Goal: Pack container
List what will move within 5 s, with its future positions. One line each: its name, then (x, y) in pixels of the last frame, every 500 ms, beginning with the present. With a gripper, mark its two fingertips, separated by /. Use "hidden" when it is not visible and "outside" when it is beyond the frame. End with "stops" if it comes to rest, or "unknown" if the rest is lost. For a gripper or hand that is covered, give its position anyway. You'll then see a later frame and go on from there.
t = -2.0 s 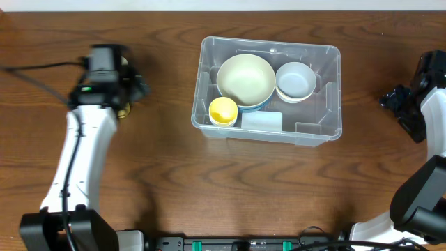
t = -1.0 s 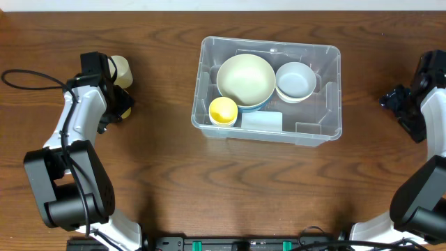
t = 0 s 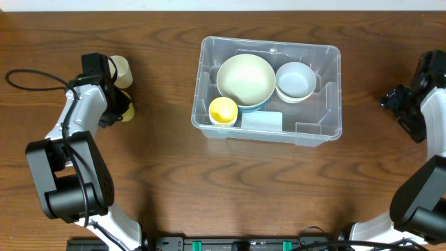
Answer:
yellow cup: (123, 107) (128, 102) (149, 75) (210, 93) (234, 109) (254, 114) (256, 112) (256, 113) (267, 115) (293, 118) (292, 120)
yellow cup: (223, 112) (223, 112) (223, 112) (223, 112) (223, 112) hidden hidden hidden hidden hidden (214, 112)
robot's left gripper: (111, 117)/(117, 111) (118, 112)/(119, 111) (141, 78)/(141, 78) (204, 94)/(205, 94) (219, 106)/(220, 106) (241, 108)/(242, 108) (246, 105)/(246, 105) (245, 108)/(246, 108) (241, 107)/(244, 108) (237, 106)/(247, 108) (173, 61)/(192, 60)

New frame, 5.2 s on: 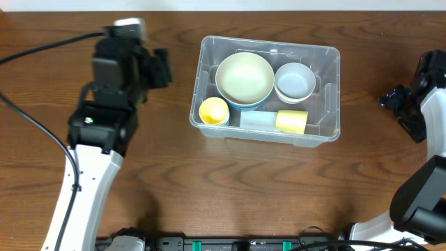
cream cup: hidden (118, 71) (117, 70) (116, 69) (116, 69) (116, 70) (116, 72) (115, 75) (121, 66) (161, 57) (227, 81)
robot's left gripper: (136, 54)/(162, 50) (101, 75)/(121, 62) (102, 89)/(120, 76) (107, 97)/(125, 84) (109, 81)/(126, 67) (94, 73)/(112, 59) (94, 85)/(109, 69) (106, 91)/(112, 84) (113, 81)/(114, 81) (155, 49)/(155, 49) (233, 79)/(234, 79)

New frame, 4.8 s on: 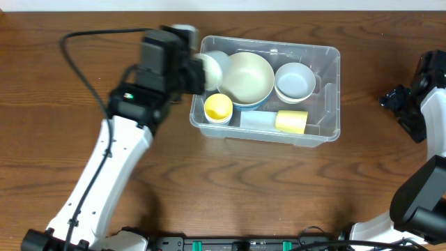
cream cup: (212, 70) (249, 98) (244, 103) (239, 98) (218, 104) stops
robot's left gripper: (207, 68)/(208, 68) (248, 91)/(249, 92) (231, 94)/(232, 94) (224, 89)/(225, 89) (204, 95)/(205, 95) (206, 99)/(207, 100) (193, 101)/(218, 106) (187, 90)/(222, 96) (138, 85)/(174, 78) (99, 97)/(130, 76) (100, 100)/(131, 80)
robot's right gripper: (390, 107)/(415, 134) (390, 107)/(415, 134) (390, 107)/(415, 134) (390, 107)/(415, 134) (390, 107)/(415, 134) (390, 107)/(415, 134) (390, 107)/(415, 134) (389, 103)/(414, 130) (374, 97)/(396, 125) (365, 71)/(392, 92) (302, 83)/(332, 96)

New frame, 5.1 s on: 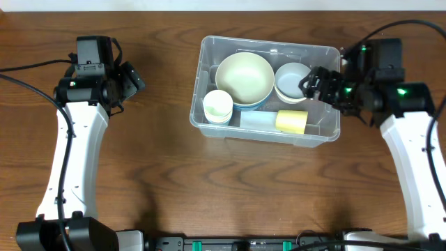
yellow cup: (291, 121) (292, 121) (293, 121) (294, 121) (294, 121) (295, 121) (297, 121) (298, 121) (307, 122) (323, 123) (326, 119)
cream cup: (218, 106) (219, 106) (220, 107) (221, 107) (221, 107) (221, 107) (221, 107) (221, 107) (222, 108) (225, 109) (229, 109)
yellow cup: (218, 109) (219, 109) (220, 110) (221, 110) (221, 110) (221, 110) (221, 110) (221, 110) (222, 111) (225, 111) (229, 112)
clear plastic bin: (266, 91) (267, 91) (268, 91) (269, 91) (269, 91) (269, 91) (269, 91) (269, 91) (271, 91) (274, 91) (275, 91)
robot's right gripper: (298, 84)/(328, 98) (294, 100)/(322, 119) (288, 104)/(315, 123) (285, 109)/(310, 128) (288, 111)/(308, 126) (290, 113)/(306, 125) (291, 120)/(304, 130) (289, 119)/(291, 120) (290, 117)/(290, 117) (309, 118)/(309, 118) (310, 110)/(324, 117)

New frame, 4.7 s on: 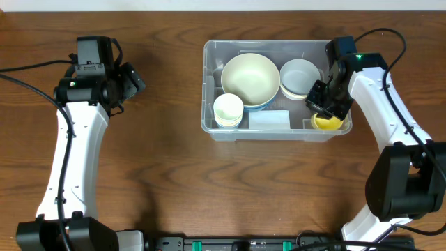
cream cup: (229, 109) (229, 109) (229, 109) (229, 109) (229, 109) (229, 109) (229, 110) (232, 109) (233, 108) (233, 108) (231, 96)
yellow cup: (229, 112) (229, 112) (229, 112) (229, 112) (229, 112) (229, 112) (229, 113) (231, 112) (232, 111) (233, 110) (230, 99)
robot's right gripper: (314, 113)/(316, 115) (310, 108)/(325, 115) (274, 61)/(309, 68) (235, 96)/(265, 94) (241, 103)/(252, 102) (236, 105)/(249, 103) (239, 109)/(243, 109) (245, 106)/(246, 106) (247, 106)/(247, 106) (247, 105)/(247, 105) (243, 97)/(243, 97)

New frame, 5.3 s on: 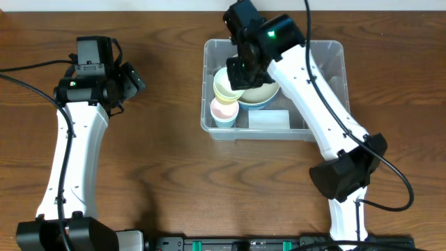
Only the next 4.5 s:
cream cup: (229, 84) (271, 77) (314, 70) (344, 78) (349, 103) (339, 101) (334, 105) (333, 102) (330, 105) (327, 111)
yellow cup: (228, 89) (270, 81) (312, 74) (341, 83) (345, 110) (335, 107) (330, 111) (330, 107) (327, 110) (324, 114)
robot's right gripper: (244, 82)/(244, 82) (264, 69)/(264, 69) (329, 45)/(329, 45) (354, 95)/(354, 95) (364, 110)/(364, 110) (354, 104)/(354, 104) (347, 109)/(347, 109) (348, 105)/(348, 105) (348, 105)/(349, 106) (340, 103)/(356, 109)

